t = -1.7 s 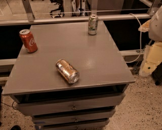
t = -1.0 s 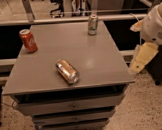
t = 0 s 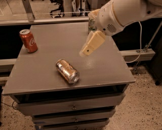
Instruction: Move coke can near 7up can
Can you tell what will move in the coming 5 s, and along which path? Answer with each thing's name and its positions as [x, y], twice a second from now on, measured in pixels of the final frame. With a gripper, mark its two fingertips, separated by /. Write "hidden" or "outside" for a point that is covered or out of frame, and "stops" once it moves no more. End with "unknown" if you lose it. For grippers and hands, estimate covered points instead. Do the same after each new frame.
red coke can: [29, 41] [29, 41] [29, 41] [29, 41] [29, 41] [29, 41] [29, 41] [28, 42] [25, 44] [29, 45] [42, 42]
robot gripper: [82, 55]/[89, 15] [72, 53]/[81, 17] [61, 52]/[73, 18] [51, 50]/[64, 20] [41, 47]/[53, 21] [32, 47]/[44, 24] [27, 50]/[37, 27] [22, 51]/[31, 31] [18, 50]/[26, 37] [23, 49]/[30, 38] [37, 46]/[44, 36]

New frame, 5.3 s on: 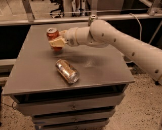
red coke can: [54, 40] [57, 39] [63, 37] [79, 32] [96, 28] [104, 26] [108, 25] [104, 27] [103, 28] stops
robot gripper: [50, 43]/[56, 34] [52, 43]/[59, 33] [57, 41]/[65, 31] [74, 36]/[81, 27] [90, 31]/[99, 23] [98, 29]/[107, 23] [102, 27]/[110, 22] [99, 29]/[107, 24] [98, 30]/[105, 25] [97, 30]/[105, 25] [95, 32]/[104, 25]

